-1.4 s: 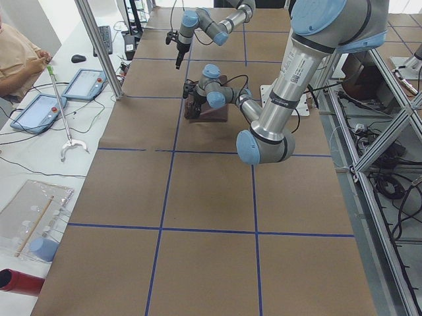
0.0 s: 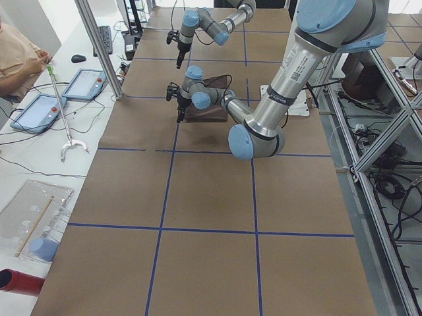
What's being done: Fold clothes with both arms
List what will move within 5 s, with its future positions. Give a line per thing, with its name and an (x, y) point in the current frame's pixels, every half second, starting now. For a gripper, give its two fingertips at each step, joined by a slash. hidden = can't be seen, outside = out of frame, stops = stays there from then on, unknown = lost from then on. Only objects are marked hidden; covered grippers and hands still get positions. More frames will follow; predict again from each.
robot's left gripper: (178, 122)/(179, 111) (183, 120)/(184, 108) (183, 128)/(186, 117) (175, 134)/(179, 124) (170, 125)/(176, 114) (171, 129)/(181, 119) (170, 171)/(185, 158) (191, 224)/(200, 202) (207, 235)/(212, 211) (207, 235)/(212, 211) (205, 231)/(210, 207)
robot's right gripper: (179, 69)/(182, 60) (179, 68)/(182, 60) (179, 69)/(182, 60) (179, 69)/(182, 60) (180, 63)/(183, 54) (190, 34)/(190, 25) (206, 8)/(204, 1) (222, 4)/outside stops

